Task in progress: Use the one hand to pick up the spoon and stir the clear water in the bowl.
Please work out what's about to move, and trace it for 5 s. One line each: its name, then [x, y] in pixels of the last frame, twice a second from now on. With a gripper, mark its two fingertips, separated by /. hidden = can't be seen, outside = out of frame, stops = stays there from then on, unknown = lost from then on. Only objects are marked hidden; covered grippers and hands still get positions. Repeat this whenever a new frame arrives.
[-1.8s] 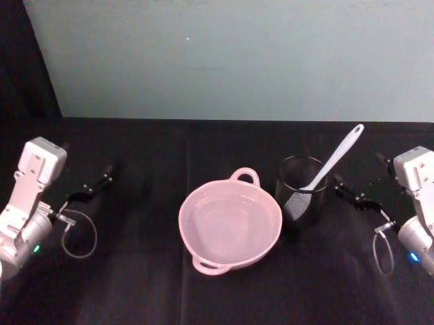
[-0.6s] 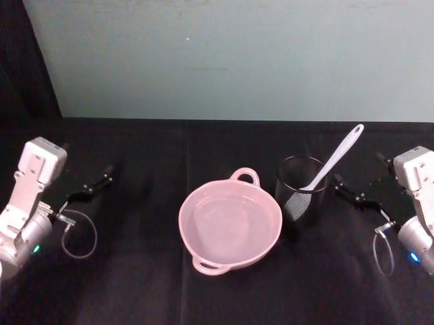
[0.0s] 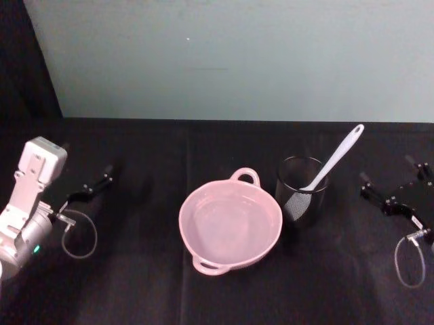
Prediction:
light grey silicone spatula: [323, 173] [323, 173] [323, 173] [323, 173] [323, 173] [325, 169] [328, 163] [331, 156] [328, 129] [286, 114] [238, 143]
robot's right gripper: [363, 179]/[405, 162] [364, 158]/[394, 160] [343, 148]/[364, 156] [332, 143]/[351, 152] [332, 143]/[350, 151] [337, 145]/[346, 149] [342, 147]/[344, 149] [348, 138]/[351, 138] [349, 103]/[354, 102] [294, 72]/[299, 69] [230, 122]/[233, 118]

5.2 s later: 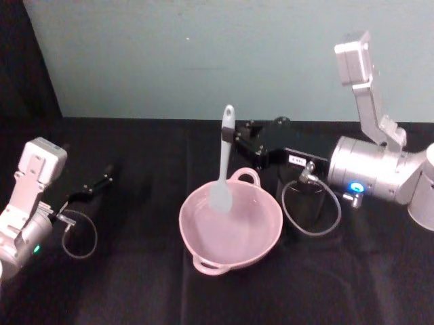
light grey silicone spatula: [224, 161] [221, 175] [218, 189] [216, 197] [219, 179] [231, 164] [246, 170] [237, 182] [214, 199] [205, 186] [229, 162]
robot's right gripper: [226, 136]/[229, 131] [240, 159]/[244, 154] [237, 175]/[241, 170] [214, 181]/[218, 176] [215, 157]/[219, 153] [232, 142]/[236, 138] [251, 146]/[255, 142] [245, 168]/[249, 164] [214, 183]/[217, 178] [203, 163]/[207, 159] [231, 138]/[235, 135]

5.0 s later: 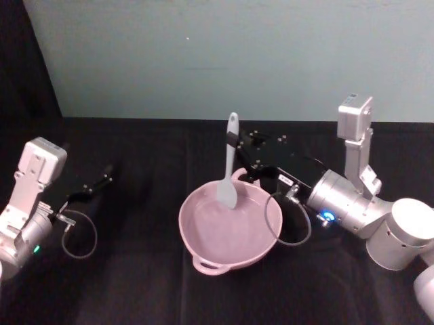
light grey silicone spatula: [229, 162] [252, 168] [231, 192] [214, 188] [228, 165] [244, 163] [251, 176] [233, 177] [215, 178] [225, 168] [246, 167]
robot's right gripper: [231, 138]/[235, 135] [253, 146]/[257, 142] [236, 171]/[240, 167] [211, 166]/[215, 162] [229, 138]/[233, 135] [248, 137]/[252, 134] [249, 155]/[254, 151] [221, 177]/[225, 172] [208, 161]/[213, 156] [224, 142]/[229, 138] [247, 142]/[251, 138]

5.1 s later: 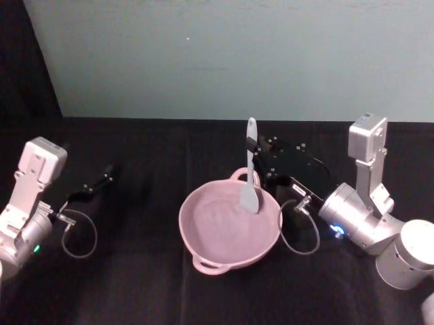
light grey silicone spatula: [250, 167] [234, 179] [217, 192] [208, 184] [221, 168] [238, 167] [243, 177] [225, 191] [214, 181] [232, 169] [248, 169]
robot's right gripper: [249, 144]/[254, 141] [242, 163]/[246, 159] [218, 173]/[222, 169] [203, 162]/[207, 158] [218, 143]/[223, 140] [241, 141]/[245, 138] [246, 154]/[251, 150] [222, 170]/[227, 166] [208, 156]/[213, 152] [227, 139]/[232, 136] [249, 143]/[253, 140]

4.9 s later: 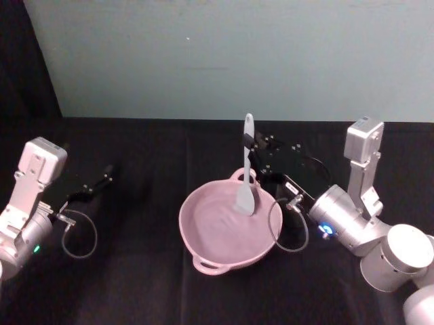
light grey silicone spatula: [247, 167] [247, 180] [235, 190] [236, 180] [236, 171] [245, 160] [258, 150] [281, 137] [319, 119] [336, 114] [330, 126]
robot's right gripper: [246, 141]/[251, 137] [249, 156]/[254, 153] [230, 170]/[234, 166] [216, 162]/[221, 158] [227, 145]/[231, 142] [247, 140]/[252, 137] [259, 127]/[264, 125] [286, 101]/[290, 100] [337, 79]/[340, 79] [361, 81]/[365, 81] [344, 95]/[347, 95]

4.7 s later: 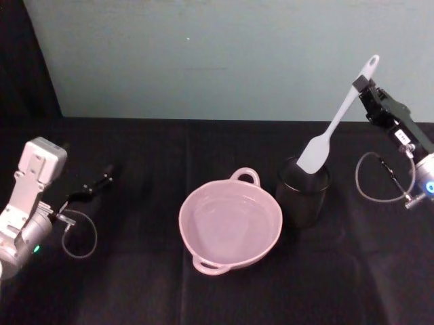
light grey silicone spatula: [338, 116] [325, 132] [315, 148] [311, 158] [310, 162] [310, 165] stops
robot's right gripper: [357, 83]/[361, 84] [338, 101]/[341, 101] [328, 118]/[331, 118] [325, 127]/[329, 128] [322, 132]/[326, 133] [322, 135]/[325, 135] [318, 133]/[328, 134] [312, 132]/[333, 134] [311, 132]/[335, 134] [312, 137]/[341, 135] [321, 146]/[355, 137]

